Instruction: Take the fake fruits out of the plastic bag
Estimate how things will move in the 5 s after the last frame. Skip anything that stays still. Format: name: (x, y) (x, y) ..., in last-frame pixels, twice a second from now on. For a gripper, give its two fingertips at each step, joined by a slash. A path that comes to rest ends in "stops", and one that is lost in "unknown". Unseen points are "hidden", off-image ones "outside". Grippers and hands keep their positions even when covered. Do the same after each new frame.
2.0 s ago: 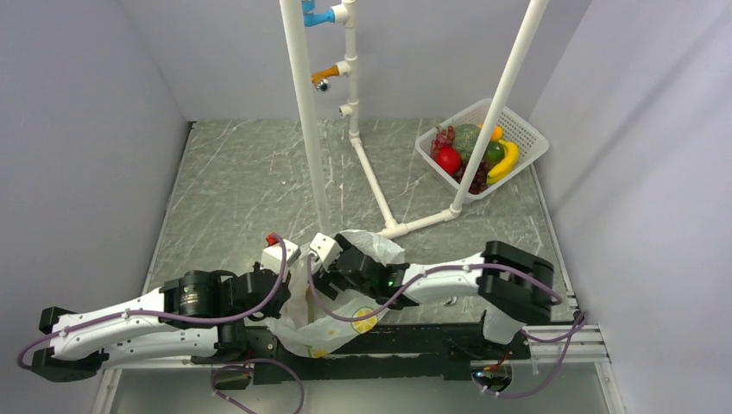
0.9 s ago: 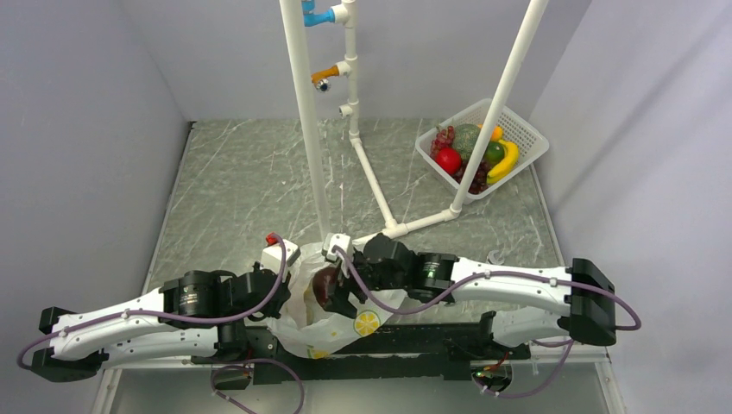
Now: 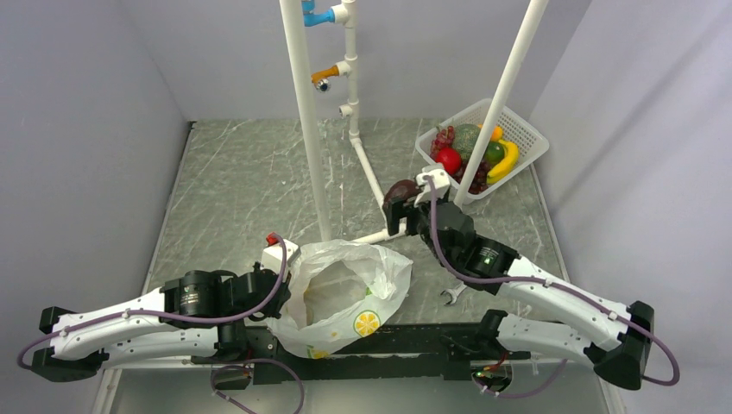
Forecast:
dark maroon fake fruit: (400, 198) (453, 209) (487, 208) (501, 172) hidden hidden hidden (486, 117) stops
robot's right gripper: (386, 204)/(418, 194) (445, 206)/(470, 218) (478, 197)/(493, 220) (494, 160)/(501, 185) (497, 127)/(508, 150) (487, 112)/(503, 130) (483, 114)/(503, 128) (475, 113)/(500, 127) (485, 121)/(510, 138) (498, 181)/(517, 207) (438, 211)/(462, 228)

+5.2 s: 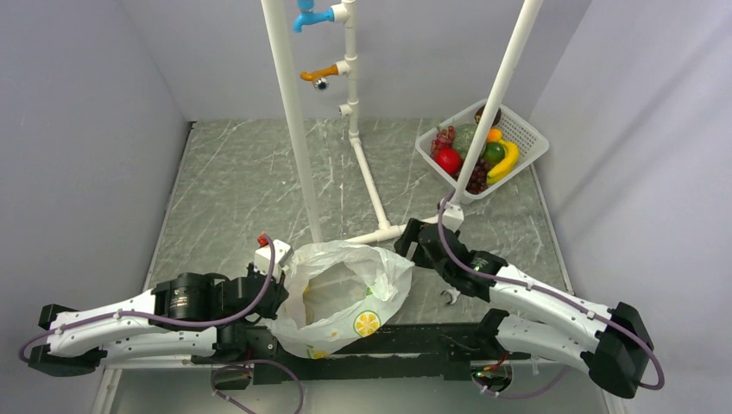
white plastic bag with lemon print: (339, 297) (337, 298) (336, 299) (334, 299) (327, 298) (321, 297) (350, 289) (356, 289) (347, 292) stops
yellow fake pear: (302, 295) (302, 295) (302, 295) (302, 295) hidden hidden (328, 285) (346, 287) (336, 288) stops
robot's left gripper: (287, 294)/(287, 294) (287, 294)/(287, 294) (288, 294)/(288, 294) (287, 294)/(287, 294) (287, 294)/(287, 294) (278, 292)/(278, 292) (330, 264)/(330, 264) (303, 293)/(303, 293) (289, 305)/(289, 305) (298, 300)/(298, 300) (296, 285)/(296, 285)
robot's right gripper: (397, 243)/(425, 249) (348, 229)/(373, 209) (324, 309)/(333, 293) (311, 301)/(327, 278) (285, 305)/(300, 272) (283, 309)/(298, 278) (327, 280)/(352, 255) (326, 292)/(348, 264) (319, 292)/(341, 264) (335, 298)/(358, 273) (331, 296)/(349, 277)

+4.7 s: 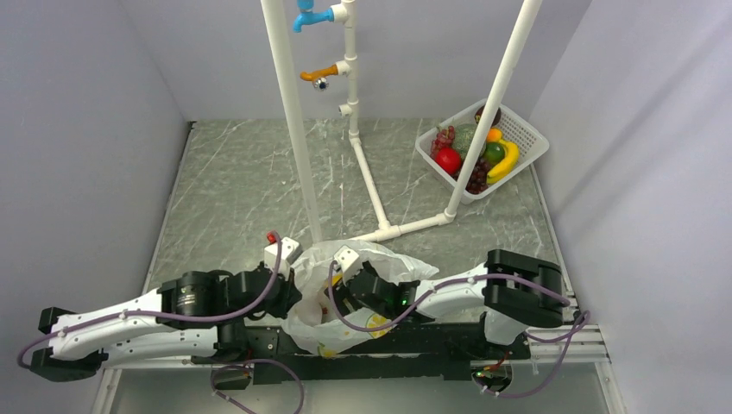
yellow fake pear: (339, 286) (337, 284) (336, 290) (332, 304) (333, 306) (362, 281) (399, 250) (436, 219) (466, 217) (485, 190) (503, 151)
red fake apple: (313, 311) (317, 310) (321, 311) (320, 314) (322, 313) (325, 312) stops
robot's right gripper: (331, 297)/(351, 275) (329, 292)/(347, 273) (328, 303)/(343, 281) (334, 323)/(342, 296) (335, 337)/(334, 310) (329, 314)/(329, 289) (357, 226)/(371, 207) (421, 198)/(442, 211) (463, 207)/(478, 228) (479, 187)/(490, 210) (522, 142)/(529, 166)

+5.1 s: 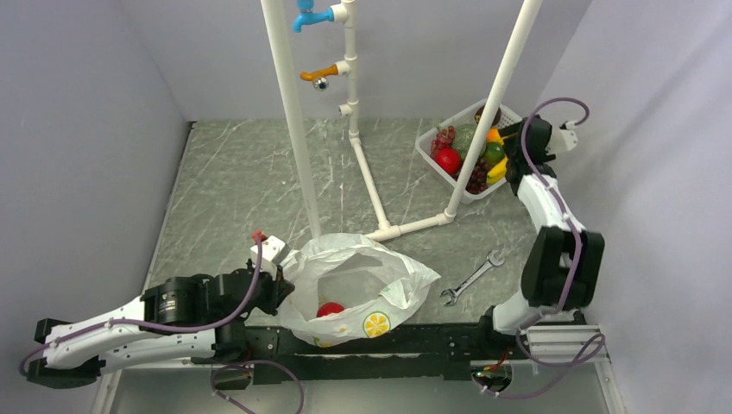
robot's right gripper: (509, 130)/(518, 152) (490, 118)/(504, 135) (488, 129)/(503, 144) (482, 126)/(503, 145) (494, 119)/(512, 144) (496, 180)/(508, 203) (451, 204)/(468, 224) (403, 221)/(425, 231) (329, 252)/(345, 235) (332, 312)/(337, 303) (324, 318)/(336, 297)

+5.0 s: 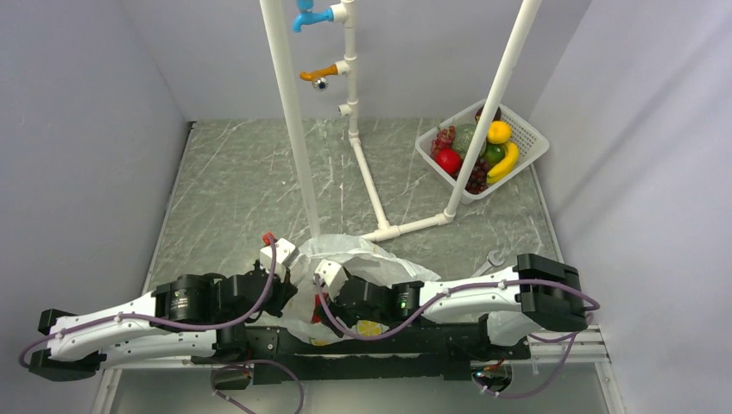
white plastic bag with lemon print: (351, 289) (351, 288) (350, 289) (350, 290) (350, 289) (349, 287) (340, 289) (335, 292) (336, 294) stops
red fake apple: (325, 310) (326, 310) (326, 310) (325, 307) (325, 299) (326, 284) (320, 297) (325, 285) (359, 235) (403, 203) (424, 218)
robot's left gripper: (296, 289)/(296, 289) (297, 290)/(297, 290) (297, 290)/(297, 290) (298, 291)/(298, 291) (298, 291)/(298, 291) (298, 292)/(298, 292) (291, 281)/(291, 281) (293, 280)/(293, 280) (281, 279)/(281, 279) stops
robot's right gripper: (321, 321)/(336, 296) (316, 314)/(336, 284) (312, 317)/(332, 288) (318, 322)/(338, 295) (318, 312)/(336, 290) (319, 294)/(339, 272) (317, 302)/(334, 278) (313, 323)/(325, 296) (347, 246)/(373, 227) (392, 210)/(419, 205) (411, 221)/(436, 225)

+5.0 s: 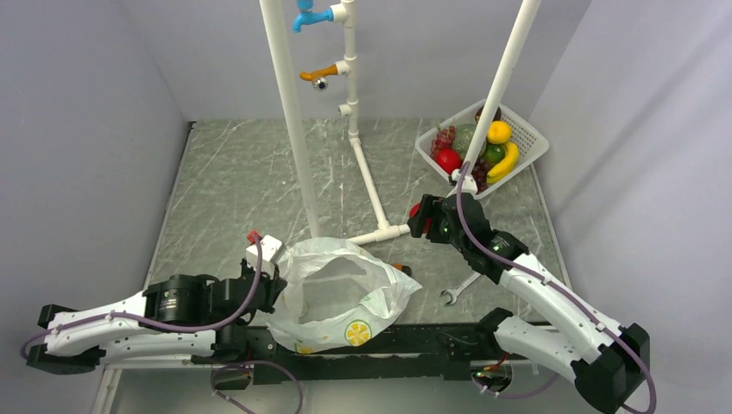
red fake apple: (423, 217) (443, 233) hidden hidden hidden hidden hidden (496, 150) stops
robot's left gripper: (285, 282)/(285, 282) (288, 284)/(288, 284) (289, 287)/(289, 287) (285, 288)/(285, 288) (285, 288)/(285, 288) (284, 287)/(284, 287) (285, 288)/(285, 288) (285, 288)/(285, 288) (285, 288)/(285, 288) (285, 288)/(285, 288) (286, 282)/(304, 295)
robot's right gripper: (411, 221)/(436, 224) (445, 234)/(469, 246) (481, 212)/(502, 230) (494, 161)/(512, 180) (493, 143)/(511, 159) (490, 150)/(509, 164) (485, 148)/(510, 165) (490, 132)/(515, 153) (488, 187)/(511, 210) (434, 217)/(464, 230) (406, 229)/(440, 229)

